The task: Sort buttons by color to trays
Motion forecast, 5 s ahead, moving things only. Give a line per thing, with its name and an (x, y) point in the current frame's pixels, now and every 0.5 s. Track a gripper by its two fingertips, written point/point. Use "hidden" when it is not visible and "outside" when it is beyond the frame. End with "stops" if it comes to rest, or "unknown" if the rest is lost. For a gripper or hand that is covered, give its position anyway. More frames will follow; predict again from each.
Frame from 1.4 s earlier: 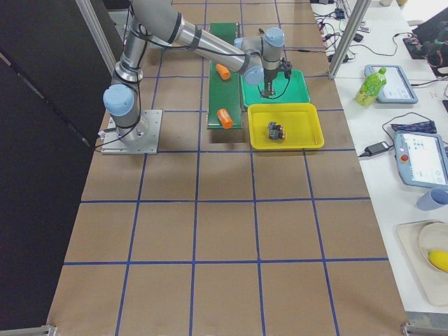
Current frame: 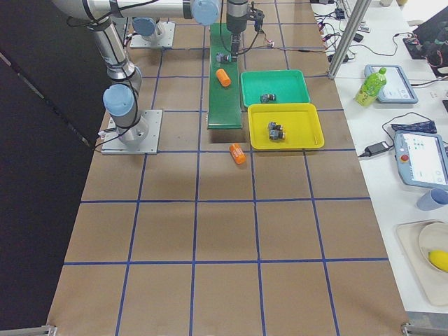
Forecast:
plain orange cylinder: (223, 78) (223, 80) (223, 82) (223, 84) (223, 86) (223, 88) (223, 90) (223, 93) (223, 95) (223, 98) (223, 100)
dark push button with green cap: (223, 57) (223, 59) (223, 62) (224, 64) (224, 66) (224, 68) (224, 70) (224, 72) (224, 75) (224, 77) (224, 79)
robot's right gripper: (237, 48)/(235, 62) (229, 47)/(227, 61) (226, 52)/(224, 66) (225, 53)/(223, 66) (224, 54)/(222, 67) (222, 56)/(219, 69) (218, 58)/(216, 71) (217, 58)/(215, 72) (218, 63)/(216, 77) stops

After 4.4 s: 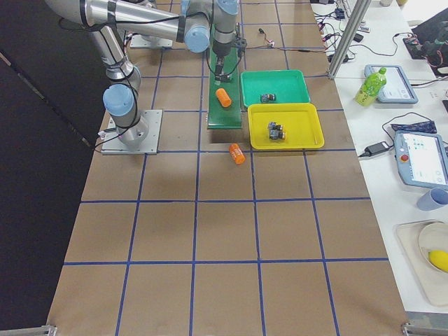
plain orange cylinder: (223, 97) (223, 100) (223, 102) (223, 104) (223, 107) (223, 109) (223, 111) (223, 114) (223, 116) (223, 119) (224, 130)
dark push button with green cap: (224, 76) (224, 78) (224, 80) (224, 83) (225, 85) (227, 87) (243, 85) (259, 83) (274, 82) (273, 88) (272, 92)
robot's right gripper: (219, 66)/(217, 80) (221, 63)/(219, 77) (219, 64)/(216, 76) (215, 70)/(213, 82) (218, 73)/(216, 85) (217, 79)/(215, 88) (225, 79)/(224, 83) (244, 71)/(243, 75) (267, 81)/(266, 85) (269, 83)/(269, 90) (262, 69)/(262, 79)

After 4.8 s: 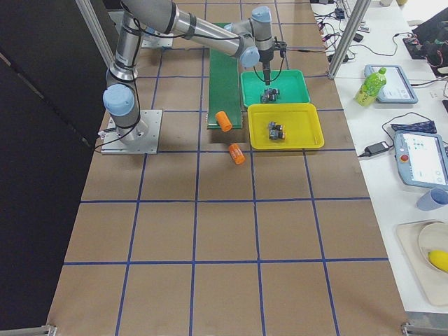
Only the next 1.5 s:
plain orange cylinder: (223, 121) (225, 148) (225, 153) (225, 153)
robot's right gripper: (267, 74)/(267, 84) (250, 56)/(249, 67) (232, 46)/(229, 59) (226, 50)/(222, 64)

